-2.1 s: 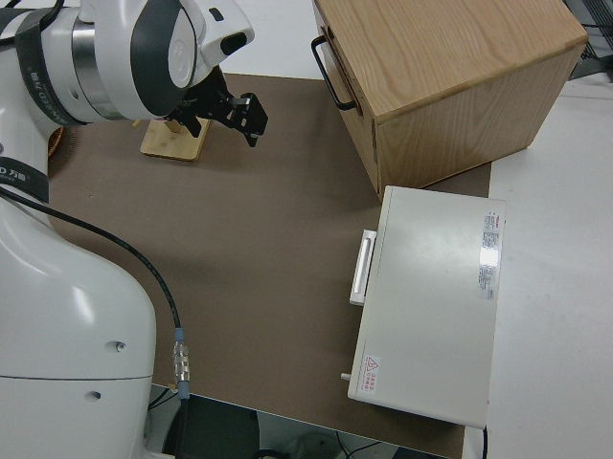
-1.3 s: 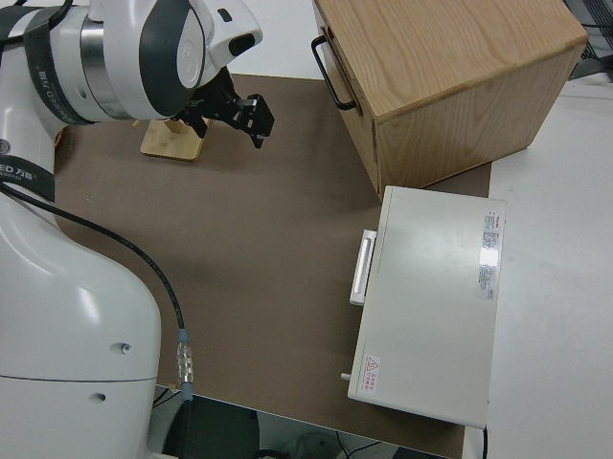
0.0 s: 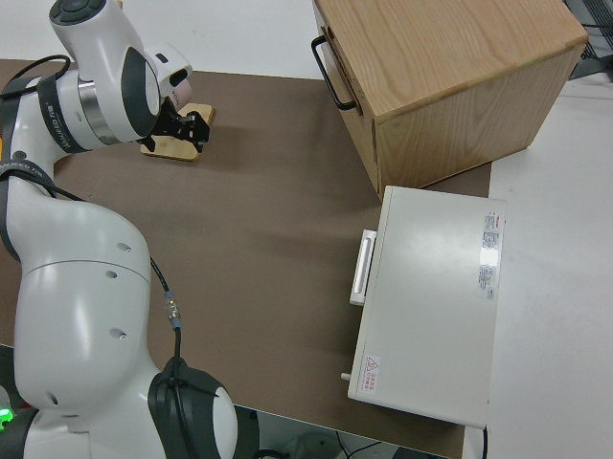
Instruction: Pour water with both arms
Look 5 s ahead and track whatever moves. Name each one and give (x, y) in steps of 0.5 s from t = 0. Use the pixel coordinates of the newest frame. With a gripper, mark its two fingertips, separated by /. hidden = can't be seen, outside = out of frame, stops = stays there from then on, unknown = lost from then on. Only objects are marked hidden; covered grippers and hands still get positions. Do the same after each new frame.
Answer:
pink mug: (170, 92) (170, 92) (170, 92) (170, 91) (169, 90) (174, 90) (189, 91) (201, 100) (198, 141) (171, 167) (126, 181)
robot's right gripper: (200, 149)/(156, 149) (195, 131)/(156, 137) (192, 97)/(156, 108) (184, 88)/(166, 94) (182, 90)/(179, 91) (181, 85)/(178, 86) (194, 82)/(191, 84) (219, 85)/(216, 87) (228, 135)/(224, 136) (184, 168)/(181, 168) (127, 193)/(124, 192)

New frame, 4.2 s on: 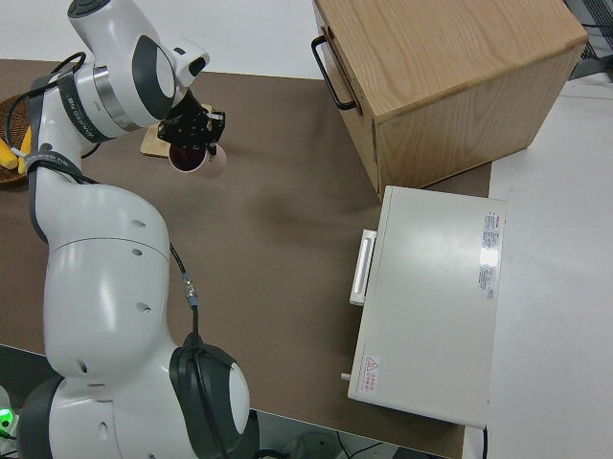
pink mug: (197, 158) (153, 172) (108, 187) (73, 199) stops
robot's left gripper: outside outside outside outside outside outside outside outside (31, 231)/(13, 223) (35, 246)/(18, 238) (33, 242)/(16, 234)
robot's right gripper: (214, 152)/(210, 153) (159, 179)/(156, 179) (111, 196)/(108, 196) (83, 210)/(80, 209) (85, 212)/(74, 208) (88, 189)/(54, 173) (127, 159)/(88, 144) (203, 150)/(156, 140) (238, 157)/(188, 148) (262, 157)/(211, 144) (279, 157)/(229, 142)

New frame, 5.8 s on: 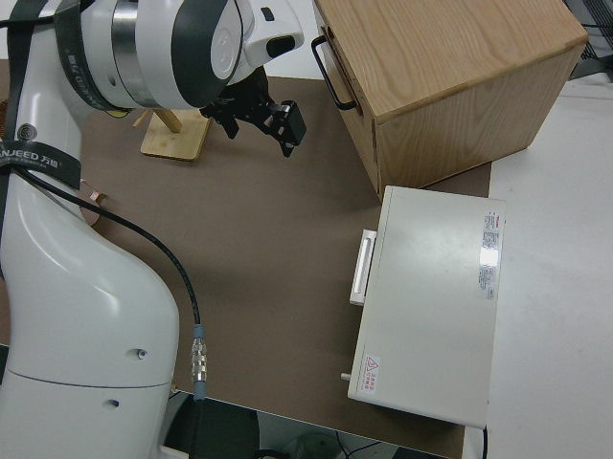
robot's left gripper: (41, 232)/(23, 226) (36, 236)/(18, 229) (29, 233)/(10, 226) (36, 225)/(16, 219) (44, 233)/(24, 227) (12, 211)/outside outside outside outside outside outside

